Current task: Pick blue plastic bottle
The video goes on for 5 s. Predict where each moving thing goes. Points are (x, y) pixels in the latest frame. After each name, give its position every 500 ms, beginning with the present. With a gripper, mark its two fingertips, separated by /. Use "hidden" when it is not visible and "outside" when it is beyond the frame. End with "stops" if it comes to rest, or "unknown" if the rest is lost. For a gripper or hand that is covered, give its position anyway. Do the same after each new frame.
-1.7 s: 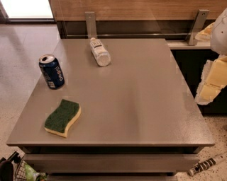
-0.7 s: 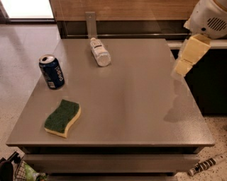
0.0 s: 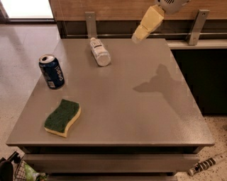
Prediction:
robot gripper: (134, 41)/(167, 9) (118, 36)/(157, 15) (102, 31)/(146, 21) (99, 33)/(144, 21) (92, 36)/(137, 22) (88, 39)/(131, 25) (86, 41)/(127, 27) (85, 43)/(124, 30) (85, 46)/(120, 33) (86, 49)/(119, 35) (85, 51)/(119, 38)

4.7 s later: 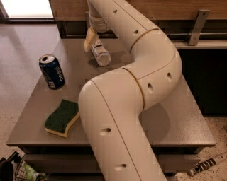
clear plastic water bottle: (100, 52) (100, 52) (100, 52) (100, 52) (100, 52) (100, 52) (100, 52) (97, 53) (95, 52) stops
robot gripper: (86, 50)/(118, 36) (85, 51)/(120, 39) (83, 53)/(121, 42) (81, 54)/(121, 45) (78, 54)/(118, 46) (77, 57)/(116, 48) (76, 59)/(115, 50) (84, 61)/(107, 53) (87, 61)/(104, 54) stops

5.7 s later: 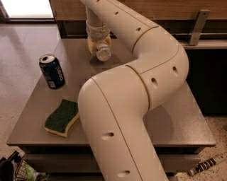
clear plastic water bottle: (101, 47) (106, 47) (110, 45) (113, 40) (114, 34) (114, 27) (114, 25) (112, 25) (109, 25) (106, 28) (103, 30)
robot gripper: (93, 55)/(109, 49) (99, 56)/(115, 49) (104, 55)/(118, 48) (106, 52)/(119, 44) (108, 46)/(118, 38) (107, 39)/(116, 31) (108, 37)/(116, 29) (106, 39)/(114, 29) (105, 40)/(112, 29) (101, 42)/(109, 32) (97, 45)/(106, 35)

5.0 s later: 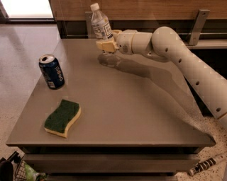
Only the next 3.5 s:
clear plastic water bottle: (103, 30) (102, 32) (101, 34) (104, 37) (108, 39) (108, 42) (111, 43) (112, 43)
robot gripper: (97, 45)/(106, 35) (96, 47)/(105, 37) (95, 49)/(104, 39) (98, 51)/(106, 40) (102, 53)/(110, 42) (102, 56)/(111, 44) (103, 57)/(112, 46) (103, 57)/(113, 46)

